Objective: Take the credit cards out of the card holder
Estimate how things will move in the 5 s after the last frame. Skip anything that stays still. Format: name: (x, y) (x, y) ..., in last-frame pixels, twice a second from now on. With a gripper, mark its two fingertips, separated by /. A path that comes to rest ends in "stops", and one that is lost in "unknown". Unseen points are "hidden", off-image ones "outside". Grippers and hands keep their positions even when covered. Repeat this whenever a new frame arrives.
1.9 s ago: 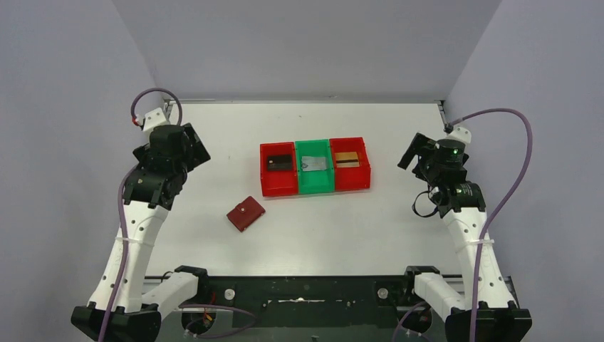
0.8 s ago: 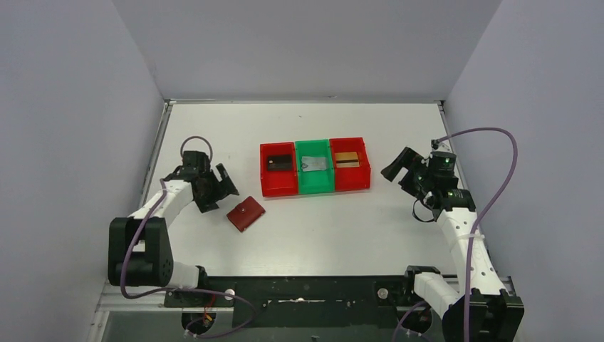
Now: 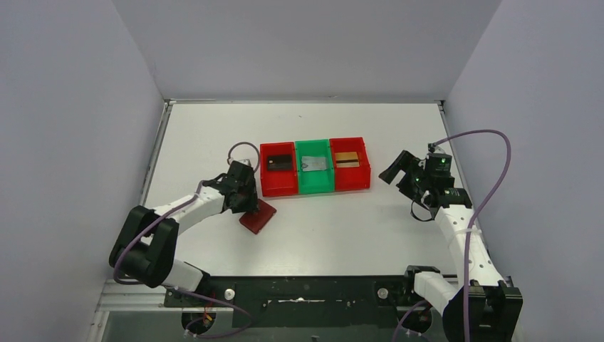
red leather card holder: (258, 216) (275, 232) (293, 235) (293, 235) (293, 235) (292, 236) (292, 237) (293, 237) (293, 237) (295, 239) (307, 237)
robot's left gripper: (250, 210)/(257, 209) (269, 223)/(275, 224) (284, 220)/(296, 223) (241, 201)/(262, 196) (227, 213)/(247, 203) (224, 215)/(245, 206) (224, 216)/(244, 206) (227, 217)/(248, 207) (227, 217)/(247, 207) (224, 219)/(243, 209) (235, 219)/(255, 210)
robot's right gripper: (381, 176)/(401, 190) (380, 176)/(400, 190) (372, 180)/(392, 192) (317, 208)/(338, 200) (290, 230)/(302, 207) (291, 238)/(300, 214) (296, 225)/(310, 217) (286, 228)/(304, 218) (288, 231)/(301, 214) (287, 234)/(294, 226) (307, 231)/(324, 230)

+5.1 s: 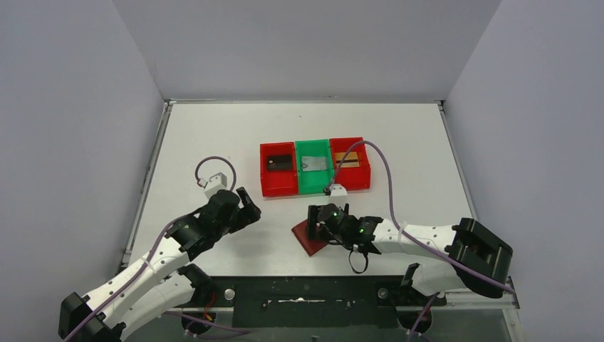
red leather card holder: (311, 236) (311, 236) (305, 235) (299, 234) stops
robot's left gripper: (239, 220)/(259, 211) (242, 219)/(261, 210) (254, 220)/(272, 213) (277, 232)/(292, 229) (287, 233)/(293, 232) stops
robot's right gripper: (307, 229)/(325, 227) (308, 237)/(320, 231) (307, 234)/(315, 232) (303, 234)/(308, 234) (303, 234)/(306, 235) (297, 229)/(310, 230) (294, 232)/(305, 232) (305, 230)/(308, 231) (303, 230)/(315, 231) (298, 232)/(309, 231) (312, 230)/(319, 230)

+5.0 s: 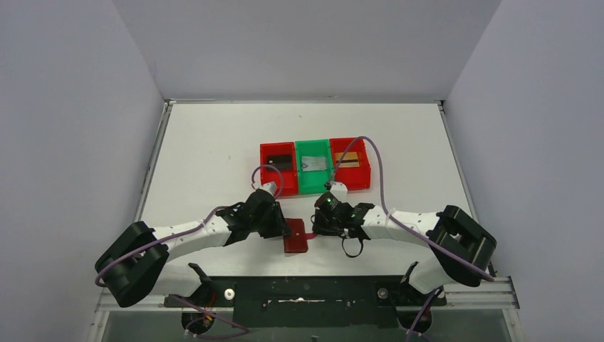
robot's left gripper: (288, 233)/(290, 232) (288, 232)/(291, 232) (282, 234)/(290, 232) (269, 220)/(284, 216) (260, 220)/(275, 215) (271, 226)/(286, 223) (282, 226)/(297, 224) (287, 231)/(301, 229) (283, 229)/(299, 227) (285, 231)/(300, 229) (284, 235)/(299, 232)
robot's right gripper: (313, 229)/(320, 230) (309, 231)/(312, 231) (310, 232)/(310, 233) (308, 221)/(308, 221) (294, 217)/(294, 217) (326, 234)/(327, 234) stops

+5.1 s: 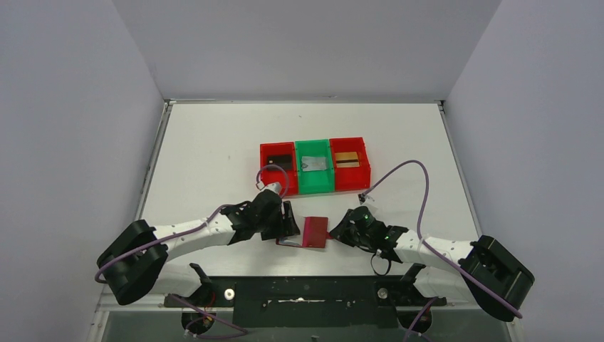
robot's left gripper: (285, 235)/(299, 232) (287, 233)/(301, 231) (297, 231)/(309, 229) (314, 231)/(324, 231) (316, 237)/(327, 237) (316, 240)/(323, 240) (308, 235)/(316, 235) (285, 227)/(295, 225) (286, 231)/(295, 230) (283, 229)/(291, 228) (280, 228)/(289, 226)
robot's right gripper: (331, 234)/(331, 234) (329, 233)/(329, 234) (328, 234)/(329, 234) (327, 231)/(329, 232) (337, 222)/(341, 224) (323, 218)/(324, 218) (315, 224)/(316, 225) (309, 226)/(313, 227) (300, 227)/(305, 228) (297, 225)/(300, 226) (301, 225)/(302, 225)

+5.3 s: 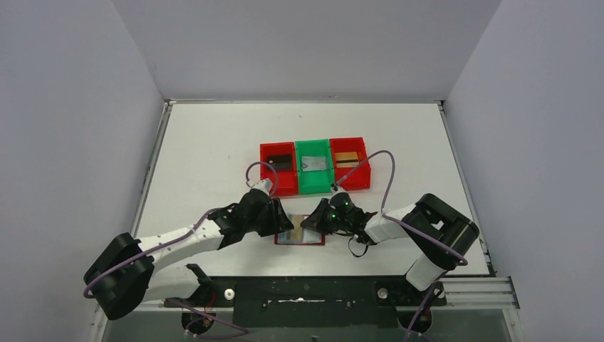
red leather card holder: (300, 230) (300, 230) (300, 230) (321, 230) (328, 231) (325, 231) (310, 231) stops
robot's left gripper: (284, 229)/(293, 227) (286, 231)/(295, 229) (298, 225)/(306, 224) (303, 228)/(311, 227) (315, 224)/(323, 224) (292, 215)/(300, 214) (274, 217)/(282, 215) (284, 224)/(292, 222) (290, 227)/(299, 225) (293, 222)/(303, 220) (296, 222)/(306, 220)
robot's right gripper: (302, 225)/(302, 225) (303, 225)/(303, 225) (301, 224)/(304, 225) (314, 212)/(319, 215) (331, 213)/(338, 217) (320, 227)/(331, 230) (306, 227)/(308, 228) stops

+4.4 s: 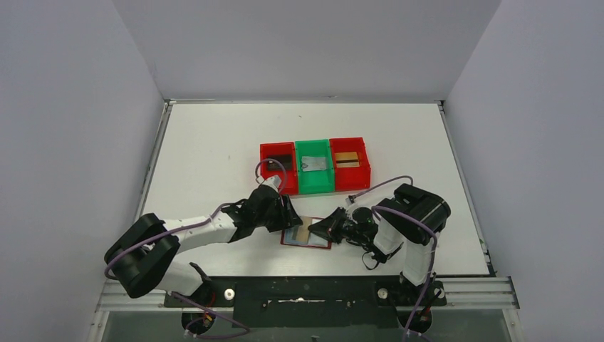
robot's left gripper: (293, 224)/(302, 222) (297, 222)/(306, 220) (295, 221)/(304, 219) (293, 222)/(302, 220) (291, 224)/(300, 222) (292, 224)/(301, 222) (294, 218)/(305, 216) (297, 218)/(304, 217) (301, 216)/(306, 215) (263, 214)/(271, 211) (255, 217)/(263, 213)
robot's right gripper: (309, 230)/(309, 230) (309, 229)/(309, 230) (302, 225)/(306, 228) (302, 224)/(307, 225) (307, 222)/(307, 222) (309, 223)/(309, 223) (309, 223)/(309, 223) (309, 223)/(309, 223) (304, 218)/(308, 220) (301, 218)/(315, 220) (292, 220)/(311, 222)

